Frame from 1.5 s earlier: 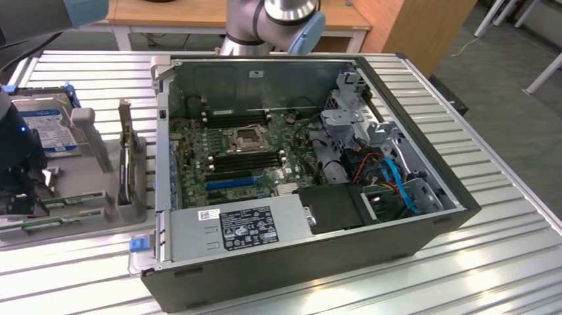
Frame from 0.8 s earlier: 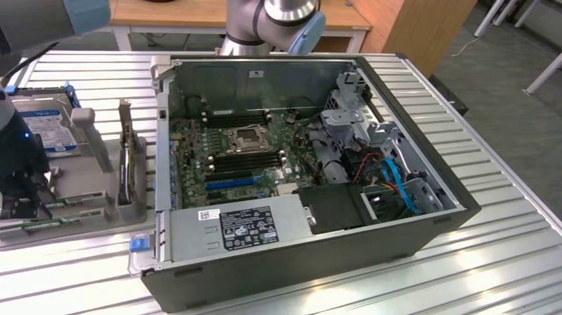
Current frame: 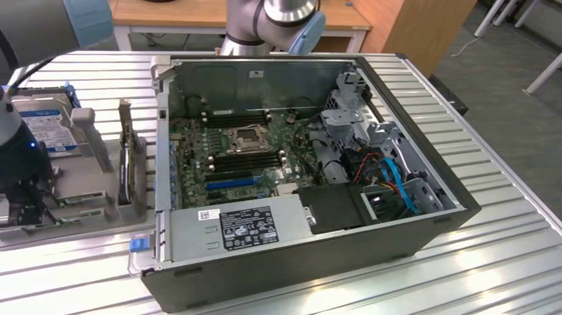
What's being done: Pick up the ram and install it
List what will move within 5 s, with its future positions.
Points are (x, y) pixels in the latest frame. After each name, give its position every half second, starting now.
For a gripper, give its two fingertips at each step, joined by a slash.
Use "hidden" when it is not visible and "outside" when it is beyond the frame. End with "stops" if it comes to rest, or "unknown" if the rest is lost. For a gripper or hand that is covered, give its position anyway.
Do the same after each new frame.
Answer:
gripper: (51, 209)/(46, 224) (53, 212)/(49, 228) (55, 216)/(51, 232) (55, 218)/(51, 233) (56, 216)/(51, 231) (45, 218)/(41, 233) stops

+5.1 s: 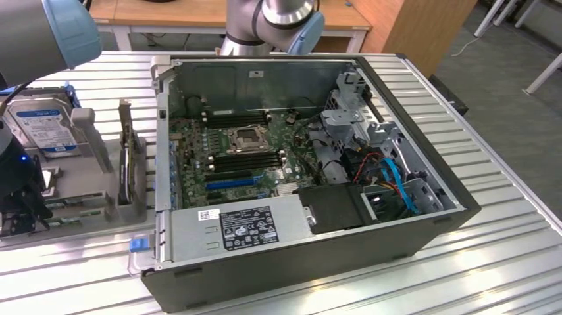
green RAM stick: (49, 223) (49, 223) (49, 223) (49, 223) (49, 223) (47, 222) (43, 219) (40, 216) (36, 212) (32, 207) (27, 201)
gripper: (43, 220)/(40, 230) (43, 220)/(40, 230) (42, 224)/(41, 226) (42, 224)/(41, 226) (42, 224)/(41, 226) (42, 224)/(41, 226) (38, 220)/(38, 222) (34, 215)/(33, 217) (29, 210)/(28, 212) (25, 206)/(25, 208) (22, 202)/(21, 204)

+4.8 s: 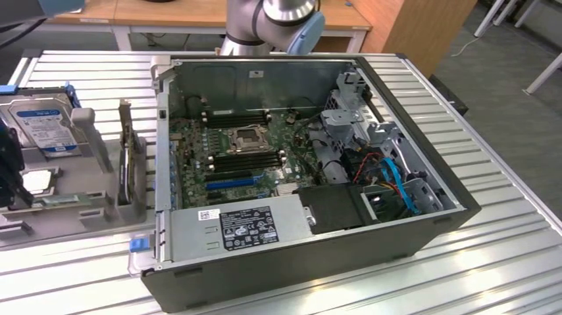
green RAM stick: (30, 205) (23, 196) (16, 188) (10, 180) (3, 171) (1, 160) (0, 148) (0, 141) (0, 135) (0, 131) (2, 130)
gripper: (23, 204)/(22, 206) (19, 200)/(19, 202) (12, 192)/(12, 194) (3, 183)/(2, 185) outside outside outside outside outside outside outside

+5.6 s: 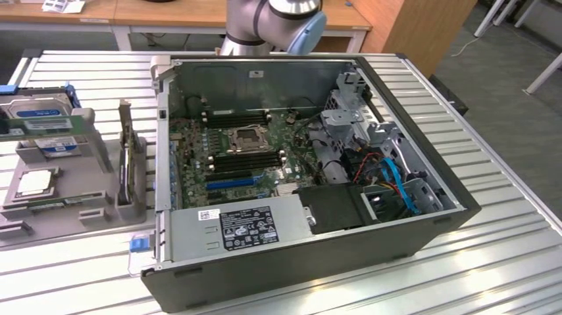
green RAM stick: (14, 129) (29, 128) (45, 127) (59, 126) (73, 125) (88, 125) (102, 124) (116, 123) (129, 122) (144, 121) (159, 121)
gripper: (2, 127)/(2, 129) (19, 126)/(19, 128) (36, 126)/(35, 128) (52, 125)/(51, 127) (68, 124)/(67, 126) (84, 123)/(83, 125) (98, 122)/(98, 124) (112, 121)/(112, 123) (125, 121)/(125, 123) (139, 120)/(139, 122) (153, 119)/(153, 121)

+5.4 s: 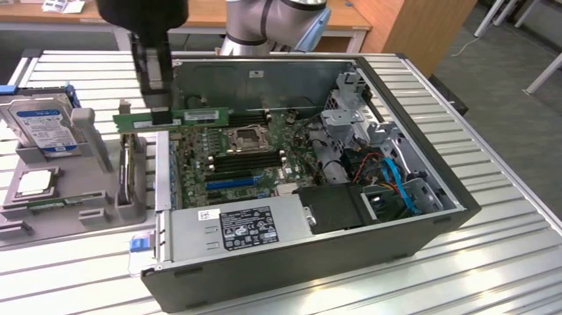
green RAM stick: (171, 120) (185, 119) (199, 118) (212, 118) (226, 117) (239, 116) (252, 116) (260, 115) (259, 113) (257, 105) (255, 97)
gripper: (164, 119)/(165, 120) (178, 118)/(179, 120) (192, 117)/(192, 119) (206, 116)/(207, 118) (220, 116)/(220, 117) (233, 115)/(234, 116) (247, 114)/(247, 116) (252, 114)/(253, 115) (251, 111)/(252, 112) (249, 103)/(250, 105) (247, 96)/(247, 97)

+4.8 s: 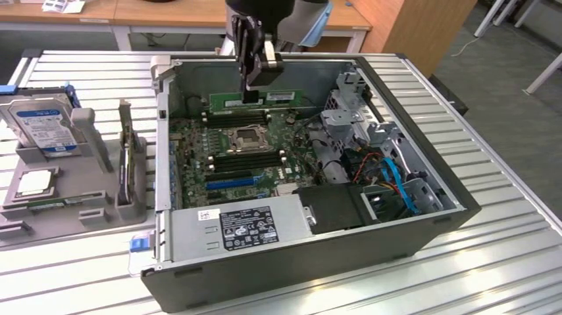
green RAM stick: (256, 101) (253, 93) (252, 87) (250, 81) (250, 81) (250, 81) (250, 81) (250, 81) (250, 81) (250, 84) (250, 88)
gripper: (248, 99)/(248, 100) (246, 91)/(246, 93) (244, 85)/(245, 86) (243, 80)/(243, 82) (243, 80)/(243, 82) (243, 80)/(243, 82) (243, 80)/(243, 82) (243, 80)/(244, 81) (243, 80)/(244, 81) (243, 84)/(243, 85) (243, 89)/(243, 90)

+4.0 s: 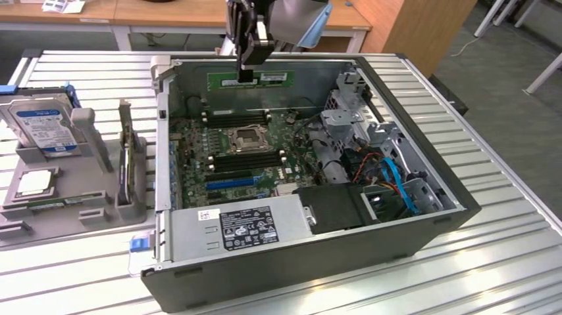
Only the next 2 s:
green RAM stick: (250, 81) (250, 84) (250, 88) (250, 92) (250, 94)
gripper: (243, 80)/(244, 81) (243, 84)/(243, 85) (243, 89)/(243, 90) (243, 93)/(243, 94) (243, 95)/(243, 96)

